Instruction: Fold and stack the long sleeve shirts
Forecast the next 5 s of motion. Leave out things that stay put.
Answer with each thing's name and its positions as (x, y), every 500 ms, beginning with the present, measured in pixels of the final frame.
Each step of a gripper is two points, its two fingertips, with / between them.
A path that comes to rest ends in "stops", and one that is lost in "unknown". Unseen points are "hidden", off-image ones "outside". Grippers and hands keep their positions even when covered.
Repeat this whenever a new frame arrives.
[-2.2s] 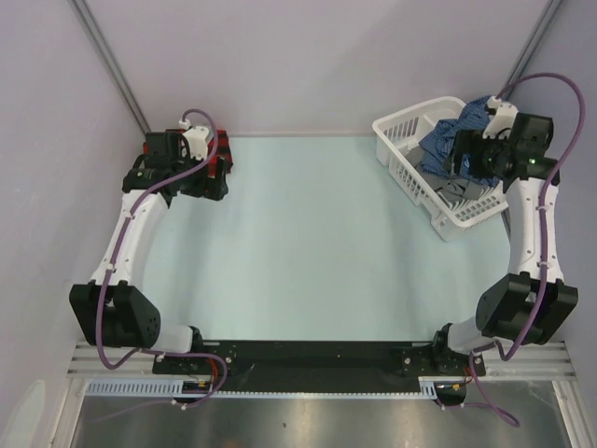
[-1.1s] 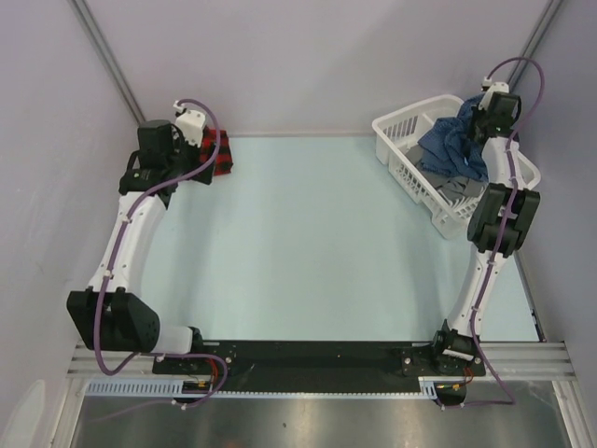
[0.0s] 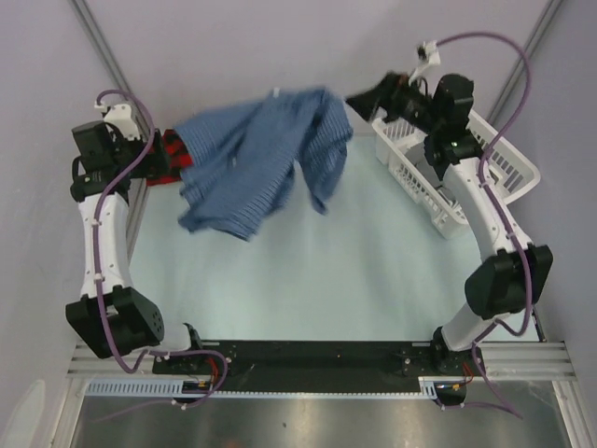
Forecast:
blue checked long sleeve shirt: (264, 158) (280, 234) (280, 234) (284, 229) (287, 222) (291, 224) (294, 223) (292, 215) (290, 208) (293, 207) (300, 209)
robot's left gripper: (135, 160)/(169, 158) (226, 230)/(243, 255) (263, 261)/(268, 282) (218, 222)/(218, 222) (177, 202)/(197, 206) (274, 245)/(282, 275) (296, 276)/(297, 282) (286, 158)/(286, 158) (271, 115)/(271, 115) (263, 113)/(263, 113) (251, 225)/(259, 246)
robot's right gripper: (347, 99)/(367, 96) (351, 214)/(370, 204) (349, 196)/(361, 189) (385, 193)/(385, 193) (379, 169)/(379, 169) (377, 168)/(377, 168) (390, 187)/(390, 187) (384, 197)/(404, 182) (345, 207)/(361, 179) (341, 178)/(341, 178) (351, 150)/(351, 150)

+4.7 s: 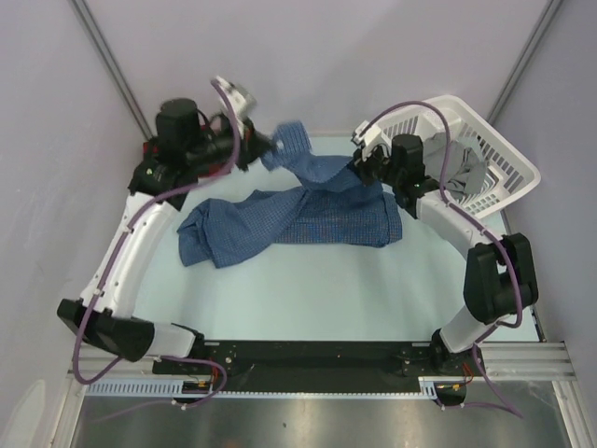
blue checked long sleeve shirt: (295, 206) (302, 210) (304, 211) (310, 205) (304, 212) (297, 219) (291, 223) (292, 222) (293, 221) (293, 221) (296, 209)
robot's left gripper: (277, 143)/(277, 143) (245, 237)/(251, 257) (237, 252)/(240, 268) (231, 233)/(231, 233) (226, 192)/(226, 192) (226, 263)/(228, 269) (232, 265)/(236, 281) (239, 266)/(242, 276) (227, 254)/(232, 269) (214, 262)/(219, 276) (220, 257)/(226, 275)
robot's right gripper: (347, 165)/(347, 165) (351, 153)/(351, 153) (355, 156)/(355, 156) (361, 147)/(361, 147) (379, 104)/(379, 104) (358, 180)/(358, 180) (356, 196)/(356, 196) (357, 194)/(357, 194) (363, 188)/(363, 188) stops

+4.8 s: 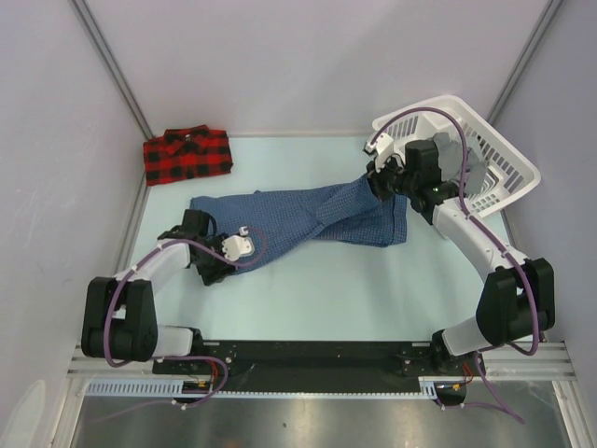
blue checked long sleeve shirt: (293, 220) (300, 189) (308, 157) (283, 121) (285, 164) (290, 216) (294, 235) stops
robot's left gripper: (215, 262)/(222, 280) (224, 259)/(224, 259) (179, 126)/(179, 126) (94, 99)/(94, 99) (16, 70)/(16, 70) (179, 121)/(179, 121) (207, 164)/(207, 164) (207, 161)/(207, 161) (206, 163)/(207, 163) (199, 153)/(213, 161) (202, 154)/(221, 167)
robot's right gripper: (363, 183)/(363, 183) (363, 177)/(363, 177) (391, 65)/(391, 65) (444, 16)/(444, 16) outside (388, 74)/(388, 74) (352, 131)/(352, 131) (346, 134)/(358, 123) (355, 140)/(374, 119) (366, 187)/(377, 170) (376, 215)/(386, 194)

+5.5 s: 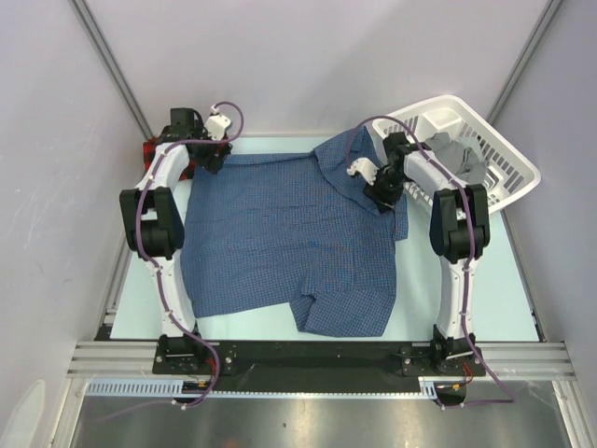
blue checked long sleeve shirt: (294, 234) (294, 234) (294, 234) (294, 235) (296, 233) (298, 233) (301, 233) (298, 233) (290, 231) (289, 225) (285, 221)
robot's left gripper: (203, 153)/(222, 167) (213, 150)/(225, 170) (220, 155)/(224, 170) (215, 140)/(224, 159) (210, 155)/(222, 176) (250, 164)/(265, 189) (278, 157)/(294, 178) (209, 149)/(229, 167) (239, 146)/(239, 148) (209, 165)/(220, 178) (193, 176)/(208, 189)
robot's right gripper: (381, 211)/(385, 201) (374, 181)/(374, 181) (374, 160)/(374, 160) (375, 134)/(375, 134) (372, 114)/(372, 114) (367, 102)/(367, 102) (372, 94)/(372, 94) (387, 91)/(387, 91) (388, 92)/(388, 92) (379, 52)/(379, 52) (336, 41)/(336, 41)

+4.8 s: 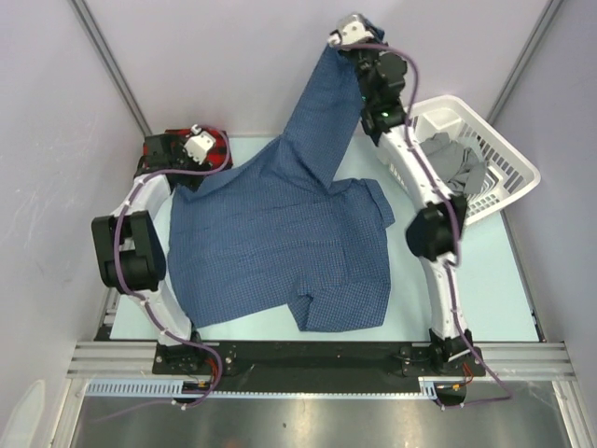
blue checked long sleeve shirt: (285, 219) (286, 223) (287, 224) (287, 223) (283, 232) (282, 235) (282, 235) (282, 235) (282, 235) (283, 235) (283, 241)
robot's left gripper: (188, 165)/(204, 178) (192, 180)/(210, 197) (199, 183)/(210, 197) (181, 170)/(181, 170) (188, 179)/(188, 179) (191, 184)/(191, 184) (192, 184)/(192, 184) (193, 186)/(193, 186) (189, 179)/(189, 179) (185, 182)/(185, 182) (185, 201)/(185, 201)
robot's right gripper: (359, 16)/(359, 16) (323, 61)/(323, 61) (327, 59)/(327, 59) (346, 25)/(346, 25) (307, 108)/(307, 108) (306, 180)/(314, 155) (288, 209)/(295, 188) (295, 211)/(296, 210) (314, 171)/(314, 171) (349, 142)/(349, 142) (369, 167)/(369, 167)

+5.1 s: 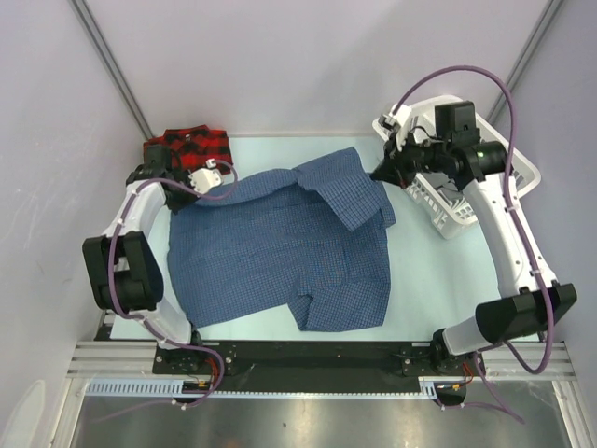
robot's left gripper: (185, 203)/(185, 203) (191, 235)/(191, 235) (183, 213)/(189, 224) (279, 215)/(284, 236) (361, 266)/(358, 293) (356, 300)/(356, 300) (346, 314)/(346, 314) (347, 301)/(347, 301) (292, 218)/(298, 227) (334, 236)/(338, 268) (341, 244)/(342, 244)
robot's right gripper: (372, 176)/(372, 176) (381, 237)/(383, 233) (365, 204)/(376, 190) (363, 229)/(376, 225) (381, 219)/(395, 214) (383, 226)/(397, 222) (382, 220)/(396, 215) (378, 208)/(393, 203) (364, 211)/(378, 204) (375, 232)/(387, 228) (384, 223)/(397, 220)

